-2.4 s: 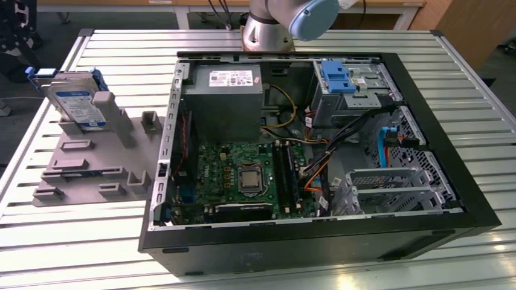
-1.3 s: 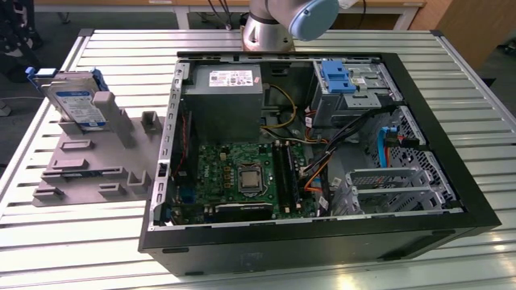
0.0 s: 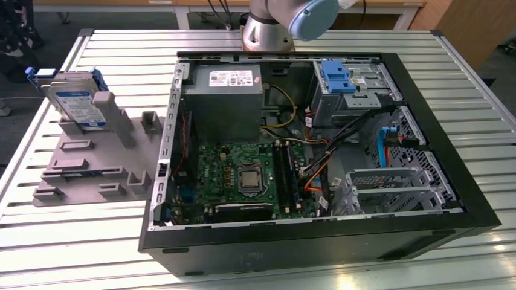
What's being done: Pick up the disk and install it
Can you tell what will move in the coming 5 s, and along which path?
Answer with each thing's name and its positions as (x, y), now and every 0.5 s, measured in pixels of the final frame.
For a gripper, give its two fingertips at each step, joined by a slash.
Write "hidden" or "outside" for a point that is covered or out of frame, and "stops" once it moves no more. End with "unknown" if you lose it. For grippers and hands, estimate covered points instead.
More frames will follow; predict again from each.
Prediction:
gripper: (35, 66)/(35, 66) (38, 64)/(33, 69) (39, 65)/(33, 72) (44, 61)/(34, 73) (46, 64)/(36, 76) (46, 65)/(38, 78) (48, 64)/(37, 80) (52, 66)/(40, 83) (53, 69)/(42, 86) (54, 71)/(43, 88) (56, 75)/(46, 92)

